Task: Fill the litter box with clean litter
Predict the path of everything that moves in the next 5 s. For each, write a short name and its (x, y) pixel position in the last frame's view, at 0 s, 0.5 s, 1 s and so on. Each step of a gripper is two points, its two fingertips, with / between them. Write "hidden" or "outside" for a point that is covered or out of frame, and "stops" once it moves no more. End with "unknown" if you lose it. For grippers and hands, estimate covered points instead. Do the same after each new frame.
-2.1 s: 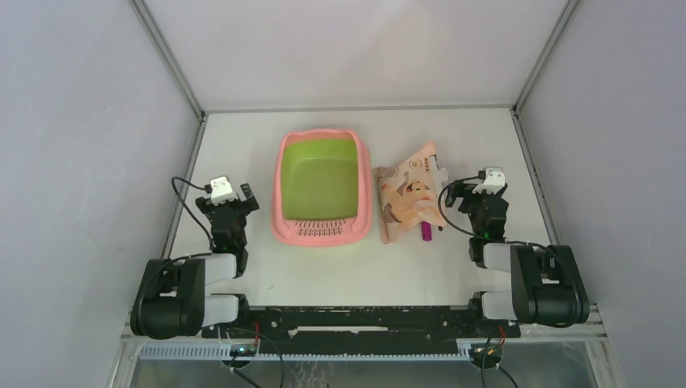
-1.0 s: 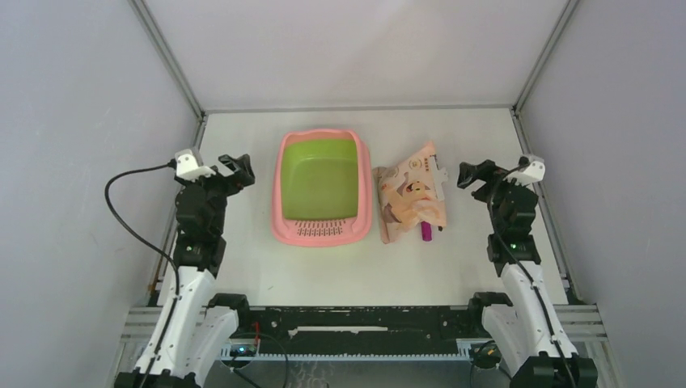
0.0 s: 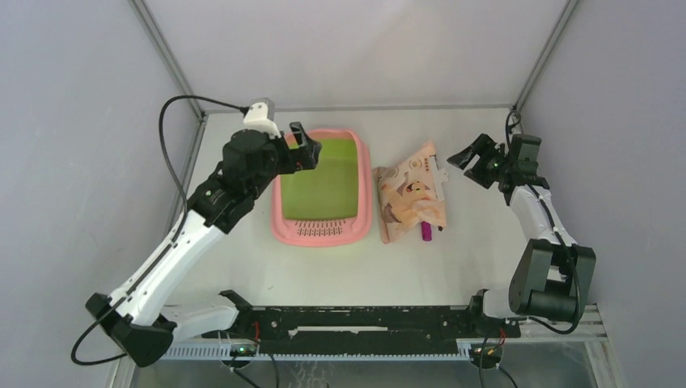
peach cat litter bag: (412, 194) (412, 194) (412, 194) (412, 194) (412, 194) (413, 194) (413, 194) (413, 194) (412, 194) (416, 195) (416, 213)
pale bag sealing clip: (439, 176) (439, 176) (438, 176) (436, 175) (450, 169) (463, 174) (468, 191) (472, 208) stops
magenta plastic scoop: (427, 206) (427, 206) (427, 206) (426, 206) (433, 205) (441, 205) (443, 207) stops
robot's left gripper: (288, 147)/(320, 144) (295, 164)/(327, 160) (293, 174)/(324, 170) (293, 178)/(324, 174) (294, 180)/(324, 176) (294, 180)/(325, 176) (294, 180)/(325, 176) (296, 181)/(327, 178) (298, 182)/(328, 178) (297, 183)/(327, 180) (298, 188)/(328, 184)
robot's right gripper: (449, 160)/(463, 171) (437, 166)/(452, 176) (435, 171)/(446, 178) (439, 173)/(442, 175) (449, 165)/(452, 166) (467, 178)/(470, 180) (473, 197)/(483, 203) (447, 183)/(462, 190) (420, 188)/(429, 193) (418, 187)/(418, 187) (414, 210)/(414, 210)

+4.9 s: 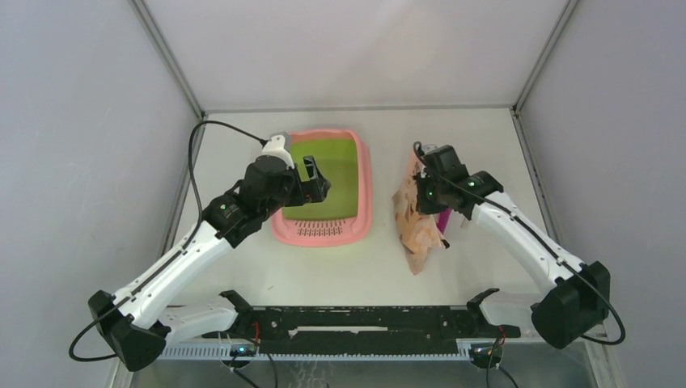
peach cat litter bag: (418, 212) (398, 222) (421, 222) (421, 222) (418, 222) (401, 221) (388, 219) stops
robot's left gripper: (298, 186)/(328, 183) (298, 190)/(328, 187) (299, 191)/(329, 188) (302, 193)/(331, 189) (330, 187)/(361, 187) (337, 184)/(369, 185) (330, 188)/(362, 190) (347, 202)/(369, 205) (362, 199)/(365, 199) (364, 196)/(367, 197) (349, 192)/(365, 194)
robot's right gripper: (418, 208)/(418, 208) (376, 204)/(388, 200) (429, 189)/(441, 190) (460, 202)/(467, 207) (440, 208)/(440, 208) (397, 211)/(397, 211) (370, 227)/(370, 227) (370, 226)/(370, 226) (397, 202)/(407, 202) (390, 203)/(399, 205) (380, 203)/(381, 203)

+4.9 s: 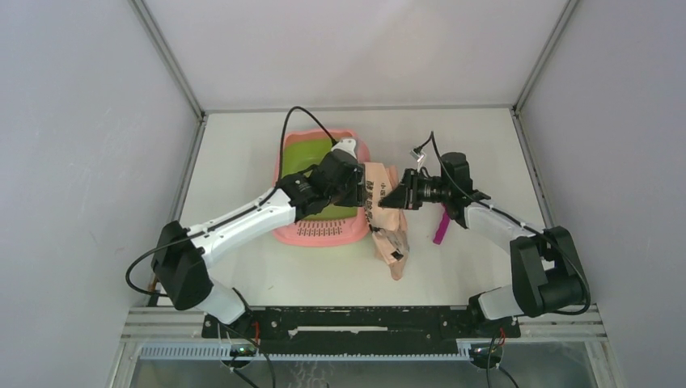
pink and green litter box: (323, 188) (323, 188) (323, 184) (323, 163) (324, 147) stops
peach cat litter bag: (386, 218) (394, 214) (398, 216) (399, 217) (398, 217) (386, 227) (366, 238) (355, 242) (359, 239) (358, 234) (357, 229)
robot's left gripper: (351, 194)/(366, 195) (317, 207)/(319, 207) (310, 250)/(327, 247) (311, 229)/(327, 224) (318, 199)/(339, 195) (302, 183)/(326, 177) (278, 199)/(305, 193) (298, 207)/(323, 208) (312, 204)/(333, 212) (304, 195)/(326, 209) (306, 195)/(328, 211)
robot's right gripper: (380, 203)/(381, 203) (393, 194)/(393, 194) (404, 196)/(404, 196) (405, 197)/(405, 197) (403, 196)/(403, 196) (382, 206)/(382, 206) (352, 215)/(352, 215) (348, 214)/(348, 214) (349, 215)/(349, 215) (356, 212)/(356, 212) (350, 212)/(350, 212)

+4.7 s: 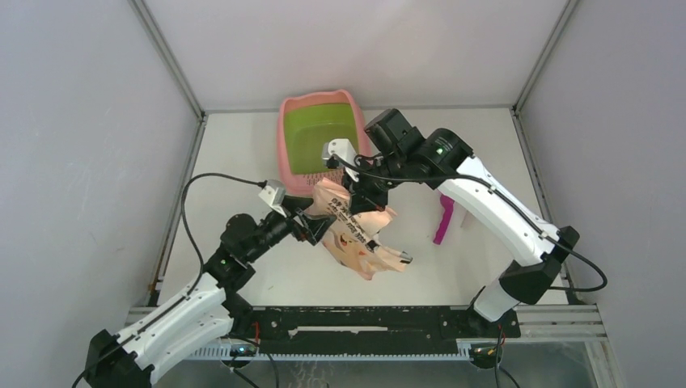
robot's left gripper: (314, 199)/(334, 214) (297, 191)/(321, 206) (299, 193)/(322, 206) (283, 195)/(306, 203) (284, 197)/(308, 204) (285, 199)/(310, 205) stops
robot's right gripper: (350, 211)/(350, 211) (350, 216)/(350, 216) (347, 220)/(347, 220) (338, 215)/(340, 209) (397, 173)/(399, 171) (400, 194)/(400, 194) (388, 197)/(388, 197) (385, 208)/(385, 208) (390, 206)/(392, 205) (383, 217)/(387, 217) (372, 216)/(372, 216)

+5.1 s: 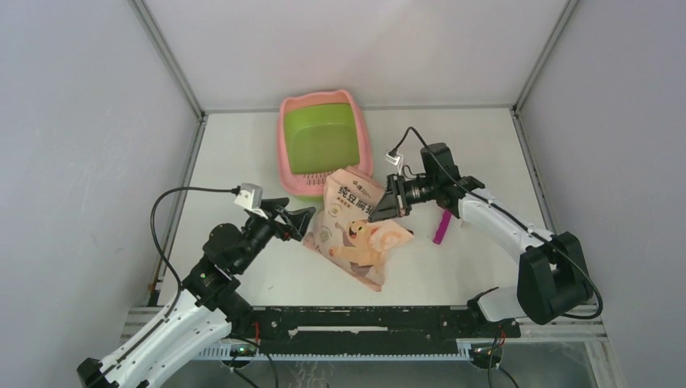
peach cat litter bag: (356, 228) (355, 229) (355, 229) (352, 232) (351, 235) (352, 235) (348, 240) (343, 248) (346, 226) (350, 200) (346, 219)
robot's left gripper: (290, 199)/(314, 207) (288, 201)/(315, 206) (281, 203)/(310, 202) (278, 206)/(307, 206) (279, 202)/(309, 203) (282, 199)/(312, 201) (282, 199)/(312, 202) (276, 201)/(306, 204) (267, 207)/(297, 207) stops
robot's right gripper: (368, 219)/(368, 219) (386, 201)/(401, 202) (381, 215)/(393, 222) (364, 218)/(367, 221) (360, 228)/(363, 219) (385, 217)/(400, 217) (366, 227)/(373, 229) (353, 255)/(353, 255) (351, 251)/(351, 251) (368, 206)/(368, 206) (356, 239)/(356, 239)

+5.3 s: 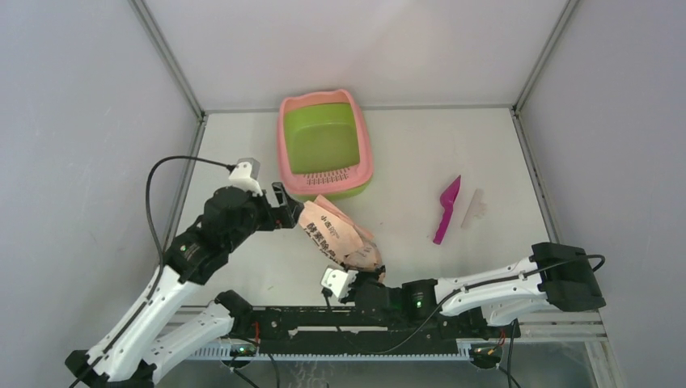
peach cat litter bag: (342, 238) (348, 234) (351, 236) (345, 237) (339, 239) (332, 240) (327, 241) stops
magenta plastic scoop: (447, 209) (447, 209) (447, 209) (441, 209) (434, 210) (428, 210) (418, 210) (366, 213) stops
robot's left gripper: (272, 205)/(302, 204) (307, 214)/(331, 216) (330, 213)/(330, 213) (310, 226)/(310, 226) (296, 211)/(298, 211) (277, 199)/(294, 197) (284, 192)/(311, 190) (300, 184)/(323, 182) (305, 195)/(329, 186) (316, 200)/(339, 190) (335, 194)/(335, 194)
robot's right gripper: (346, 265)/(346, 265) (352, 264)/(352, 264) (365, 250)/(371, 241) (388, 216)/(409, 211) (428, 220)/(451, 226) (433, 228)/(446, 232) (419, 227)/(423, 226) (391, 234)/(394, 230) (392, 222)/(395, 218) stops

